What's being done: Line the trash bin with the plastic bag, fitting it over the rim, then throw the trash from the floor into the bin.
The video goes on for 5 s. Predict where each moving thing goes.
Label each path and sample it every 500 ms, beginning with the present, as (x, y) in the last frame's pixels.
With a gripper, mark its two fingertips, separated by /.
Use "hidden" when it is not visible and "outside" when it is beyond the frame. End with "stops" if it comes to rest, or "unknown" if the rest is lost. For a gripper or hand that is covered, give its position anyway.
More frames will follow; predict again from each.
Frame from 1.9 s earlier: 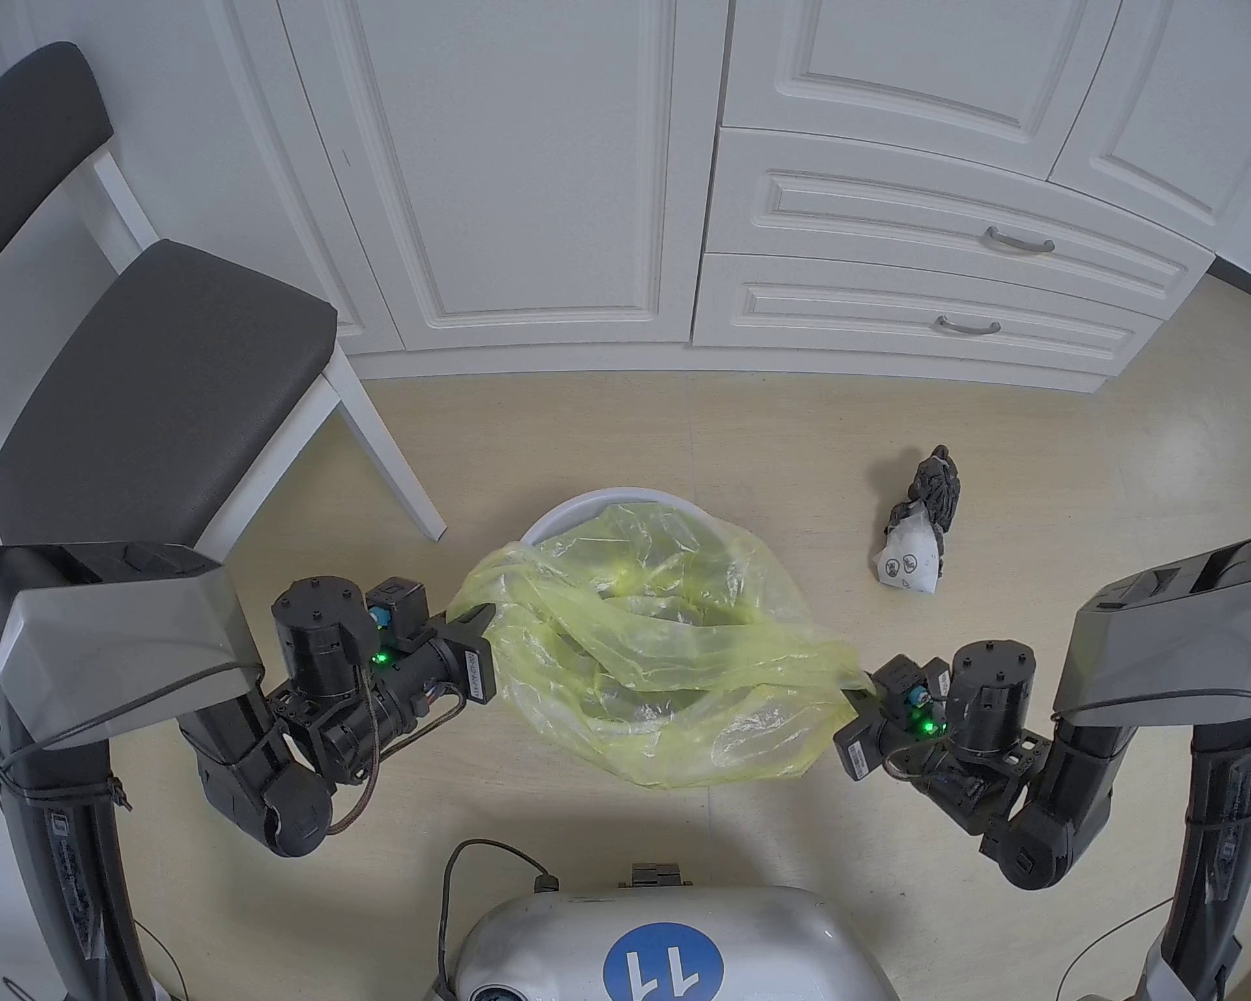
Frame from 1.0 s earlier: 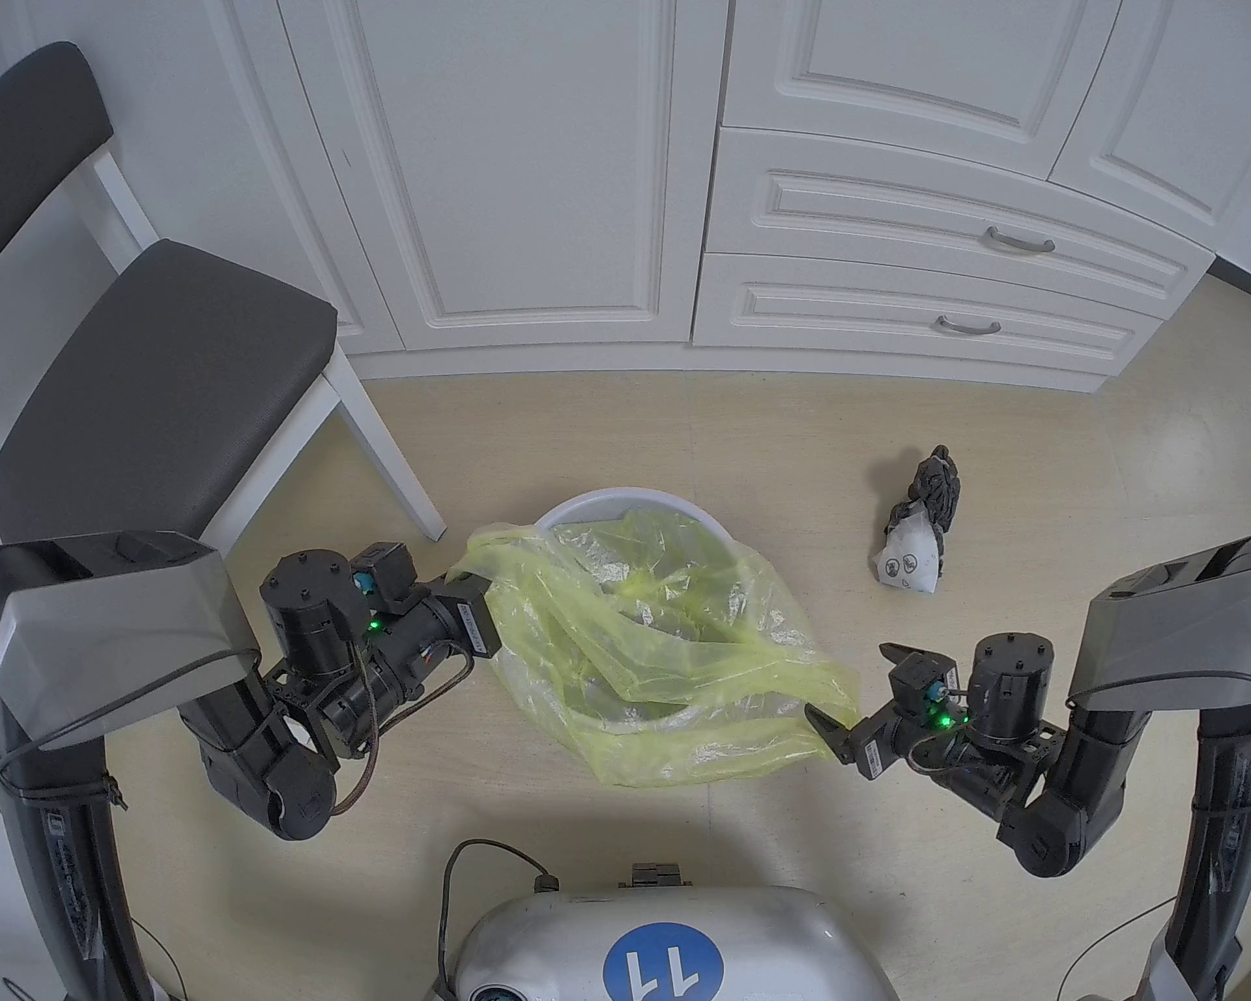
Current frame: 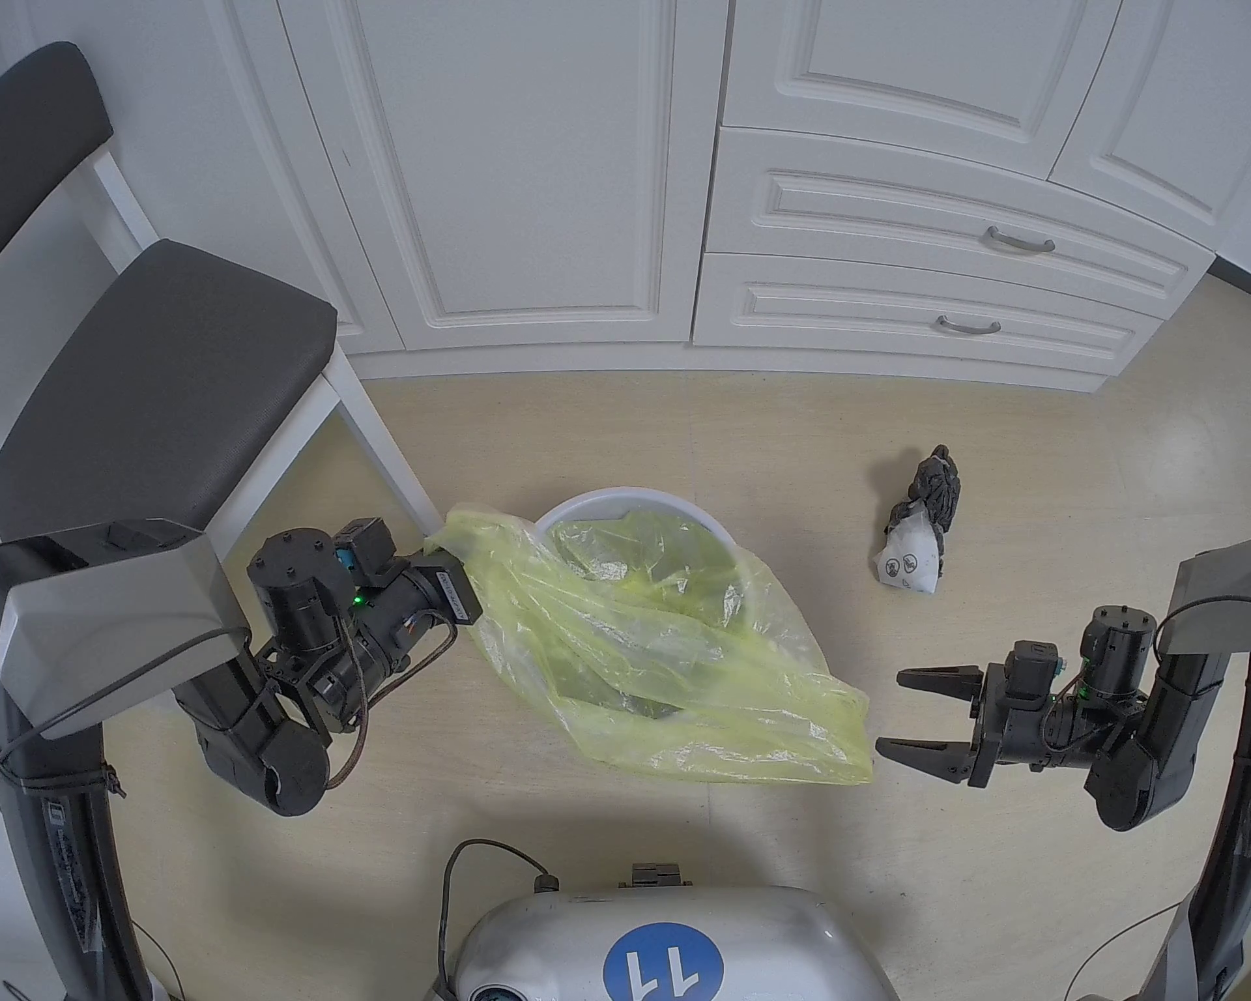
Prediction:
yellow plastic bag: (657, 649) (654, 645) (651, 641) (649, 641) (648, 640) (647, 633) (647, 624) (647, 614) (636, 615) (631, 598) (632, 598)
robot's left gripper: (469, 532)/(473, 531) (470, 523)/(475, 523) (473, 504)/(478, 504) (452, 506)/(503, 504) (432, 509)/(520, 505) (428, 511)/(517, 506) (435, 525)/(524, 522) (441, 561)/(530, 563) (389, 652)/(478, 656) (372, 617)/(456, 616) (423, 626)/(509, 621)
robot's right gripper: (880, 751)/(900, 687) (847, 697)/(904, 642) (662, 632)/(754, 573) (555, 634)/(652, 568) (613, 619)/(656, 591) (662, 480)/(668, 478) (636, 450)/(728, 424) (692, 523)/(799, 469) (705, 612)/(817, 544) (671, 688)/(777, 611) (685, 684)/(789, 608)

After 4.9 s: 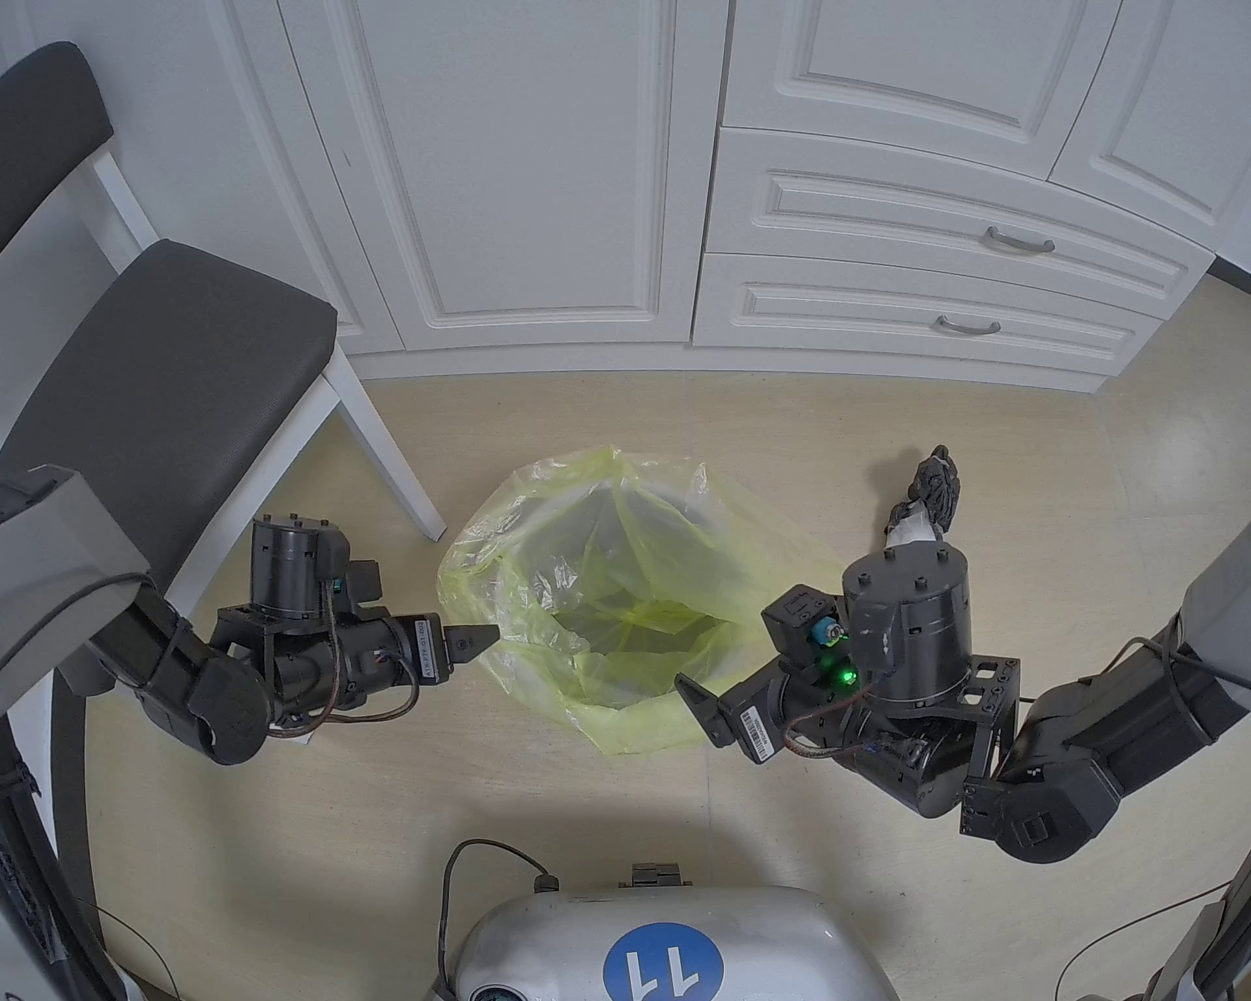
yellow plastic bag: (631, 598) (633, 597) (631, 596) (626, 599) (625, 614) (645, 641) (635, 635) (630, 624) (634, 628) stops
robot's left gripper: (409, 636)/(494, 632) (475, 642)/(517, 641) (490, 649)/(495, 649) (453, 659)/(459, 660) (447, 655)/(454, 656) (497, 694)/(502, 695) (469, 679)/(475, 679) (455, 644)/(476, 645) (411, 637)/(505, 647) (443, 569)/(533, 603) (490, 507)/(580, 539)
robot's right gripper: (684, 683)/(788, 607) (695, 671)/(798, 597) (699, 668)/(802, 595) (698, 664)/(799, 588) (695, 658)/(796, 583) (697, 663)/(797, 588) (693, 656)/(792, 583) (682, 639)/(785, 566) (724, 609)/(826, 556) (746, 610)/(848, 572) (744, 611)/(841, 579)

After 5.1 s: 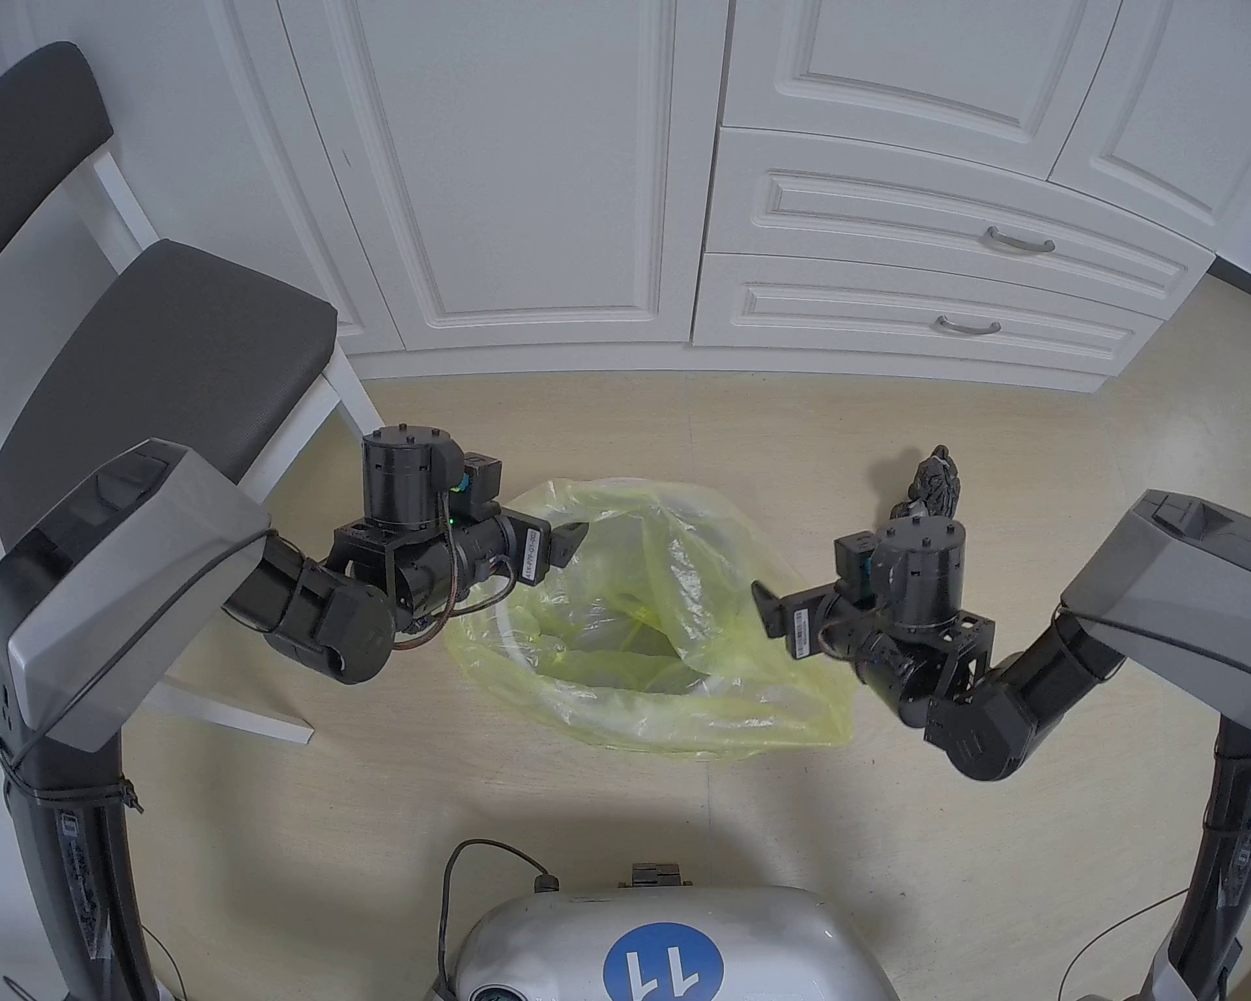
yellow plastic bag: (641, 620) (655, 590) (642, 594) (631, 595) (628, 588) (631, 600) (643, 598) (642, 602) (638, 603) (636, 609) (647, 611)
robot's left gripper: (492, 496)/(582, 524) (492, 460)/(581, 471) (477, 461)/(561, 462) (456, 482)/(537, 483) (426, 469)/(510, 469) (421, 478)/(508, 478) (420, 499)/(508, 505) (413, 500)/(500, 506) (403, 493)/(492, 497) stops
robot's right gripper: (761, 590)/(856, 563) (787, 519)/(876, 515) (762, 522)/(848, 522) (761, 551)/(845, 549) (779, 517)/(866, 516) (795, 557)/(881, 550) (814, 535)/(893, 542) (858, 511)/(919, 539) (788, 615)/(883, 595) (748, 738)/(837, 685) (754, 723)/(838, 682)

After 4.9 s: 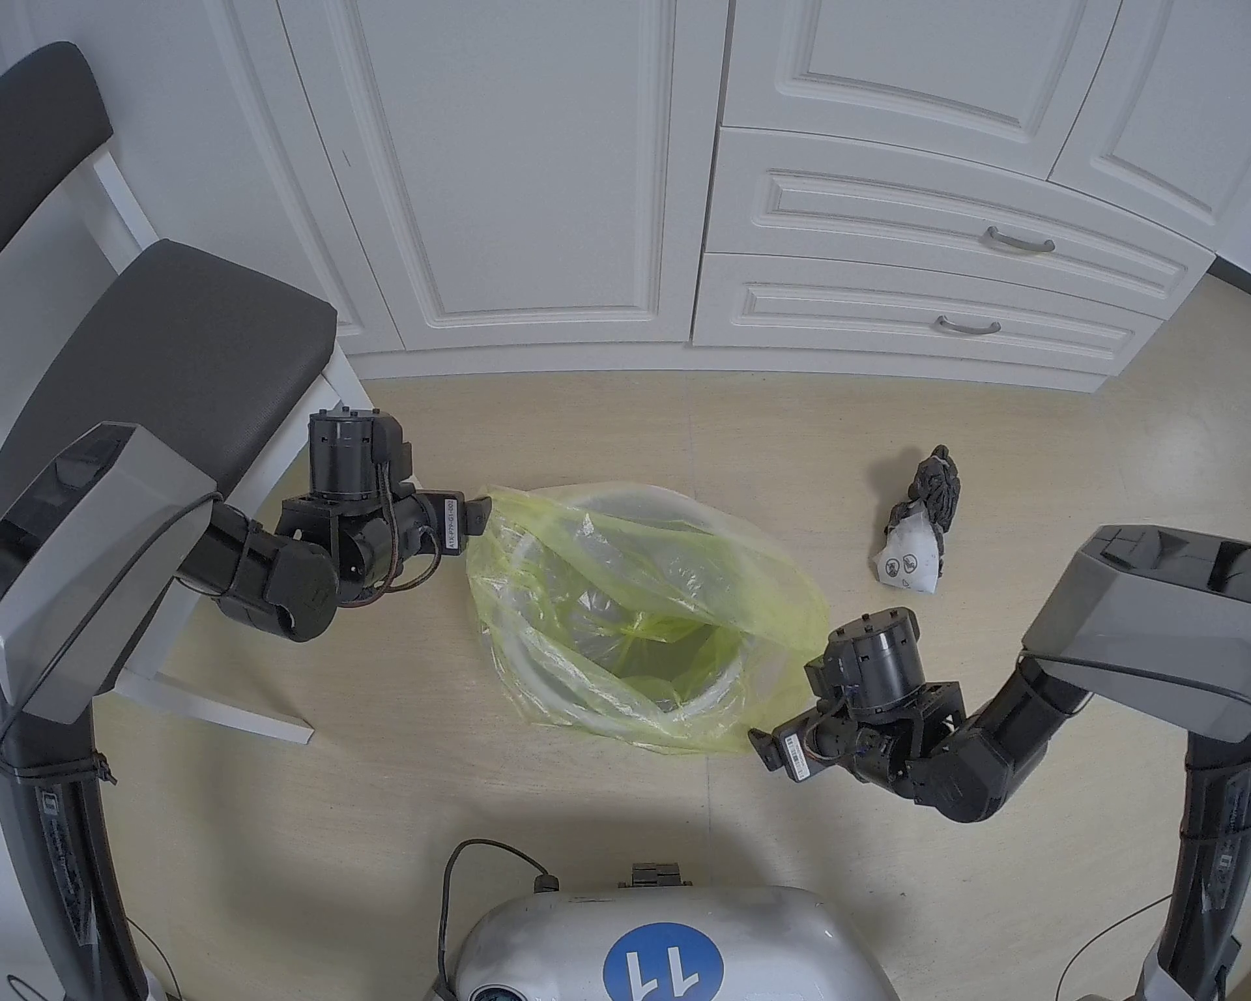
robot's left gripper: (395, 499)/(484, 503) (396, 478)/(485, 478) (404, 475)/(495, 471) (396, 496)/(488, 491) (394, 507)/(491, 506) (447, 549)/(545, 564) (428, 516)/(518, 525) (423, 496)/(508, 496) (435, 508)/(516, 507) (435, 528)/(514, 528) (414, 483)/(499, 479)
robot's right gripper: (758, 738)/(841, 692) (781, 704)/(864, 664) (805, 643)/(893, 603) (765, 587)/(855, 571) (755, 492)/(836, 510) (755, 484)/(833, 506) (750, 485)/(829, 507) (759, 488)/(837, 510) (756, 509)/(827, 531) (761, 568)/(831, 583) (757, 657)/(830, 643)

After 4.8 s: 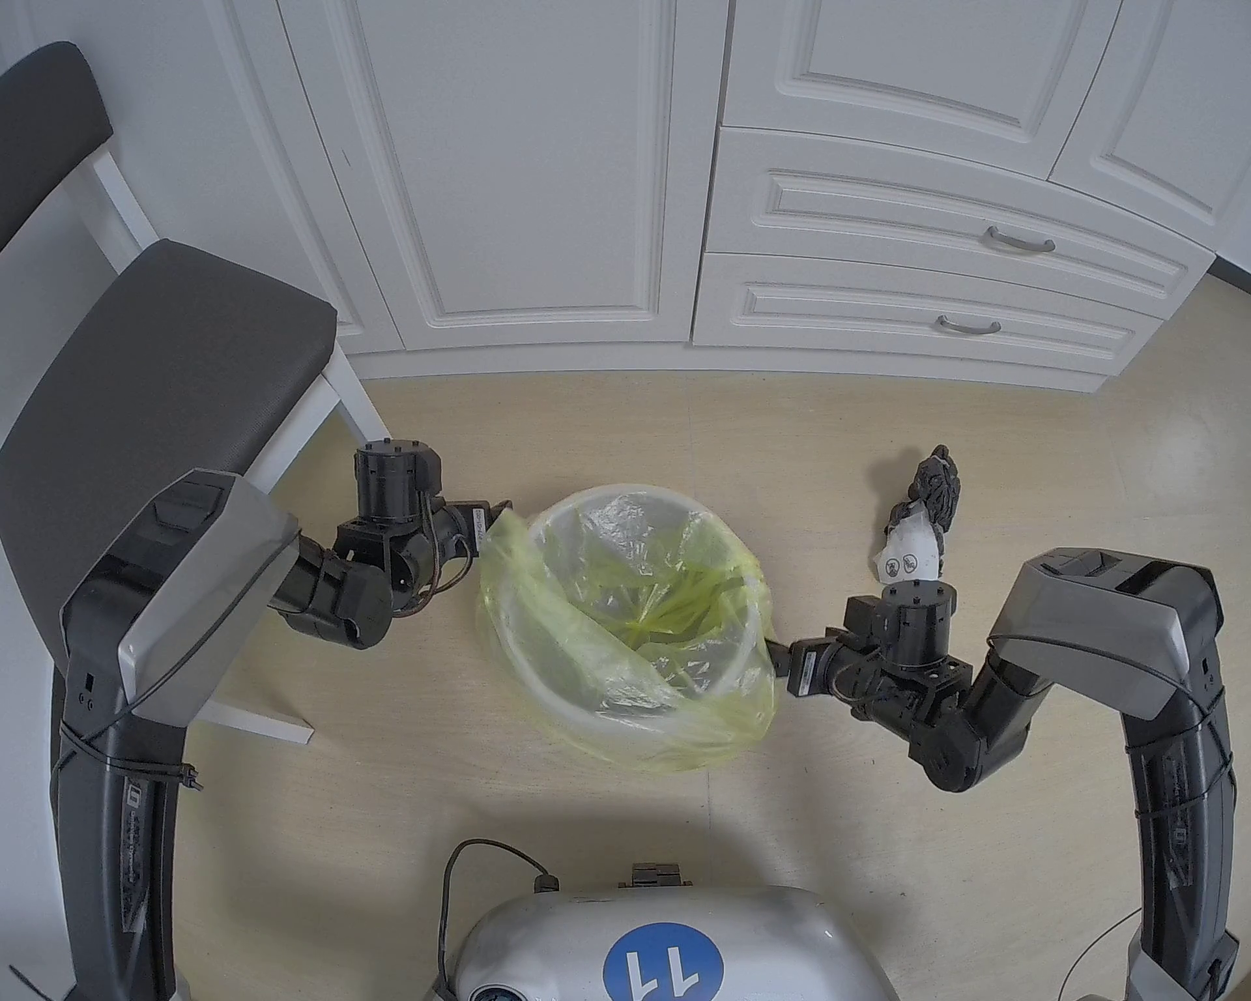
robot's left gripper: (424, 508)/(506, 506) (402, 434)/(490, 425) (410, 487)/(512, 491) (459, 597)/(565, 599) (388, 604)/(468, 594) (378, 597)/(453, 589) (453, 610)/(542, 612) (484, 605)/(585, 611) (494, 612)/(596, 625) (433, 580)/(535, 589) (400, 557)/(488, 557)
robot's right gripper: (754, 643)/(827, 637) (794, 613)/(866, 604) (812, 601)/(885, 592) (820, 620)/(895, 610) (749, 690)/(825, 670) (694, 765)/(772, 736) (695, 773)/(772, 743) stops

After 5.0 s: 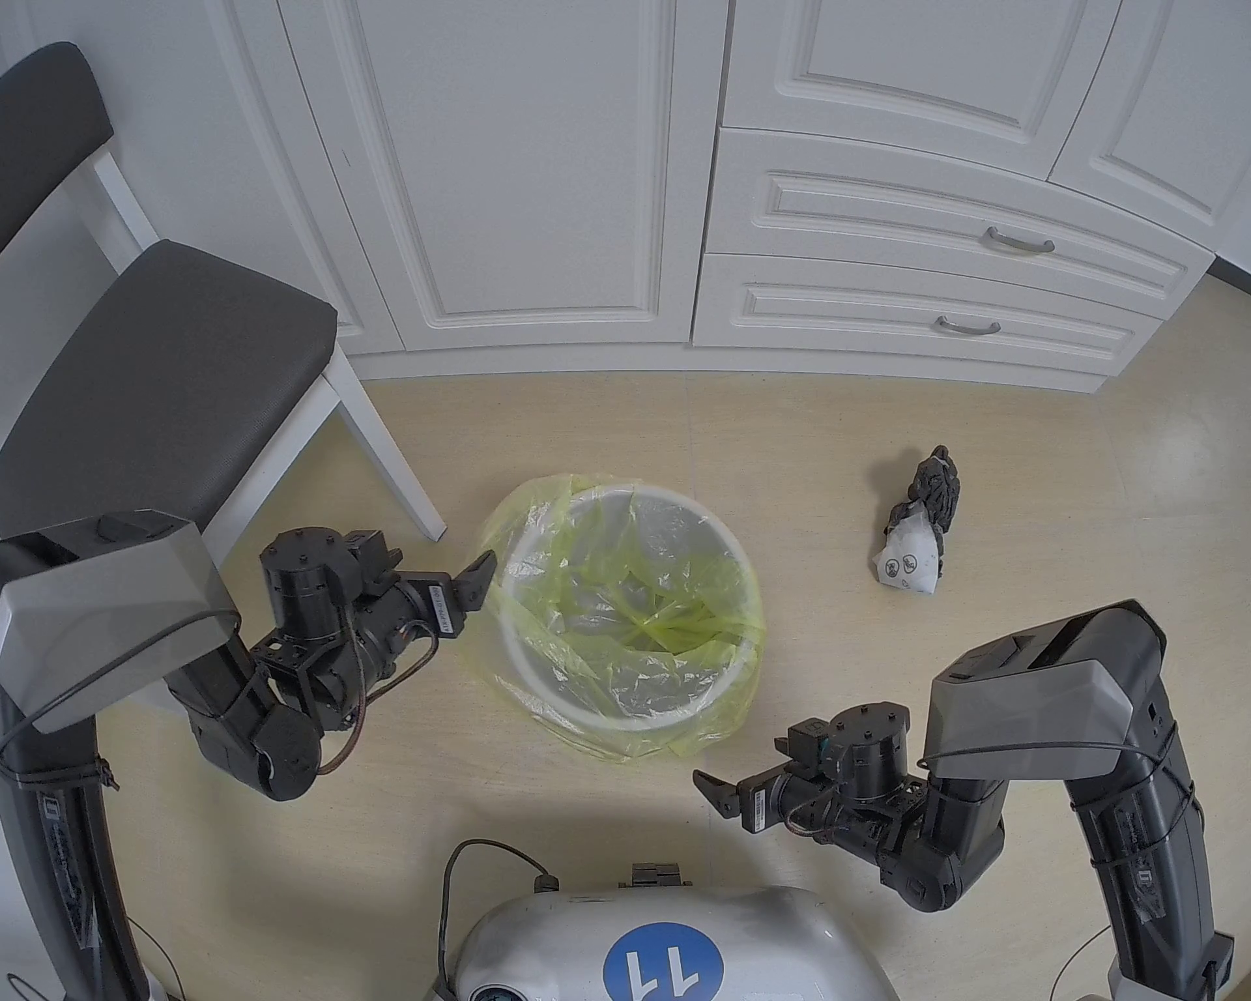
robot's left gripper: (400, 557)/(488, 557) (382, 585)/(459, 576) (409, 627)/(484, 618) (411, 640)/(485, 630) (404, 620)/(480, 610) (393, 595)/(475, 591) (372, 562)/(462, 563) (316, 456)/(418, 462) (179, 341)/(283, 333) (142, 308)/(246, 286) (131, 300)/(236, 274)
robot's right gripper: (700, 780)/(777, 749) (707, 770)/(784, 740) (709, 767)/(785, 739) (713, 775)/(788, 747) (770, 786)/(842, 743) (829, 722)/(902, 680) (887, 700)/(961, 629) (979, 563)/(1071, 498) (1056, 446)/(1158, 415) (1073, 430)/(1170, 421) (1008, 425)/(1096, 423)

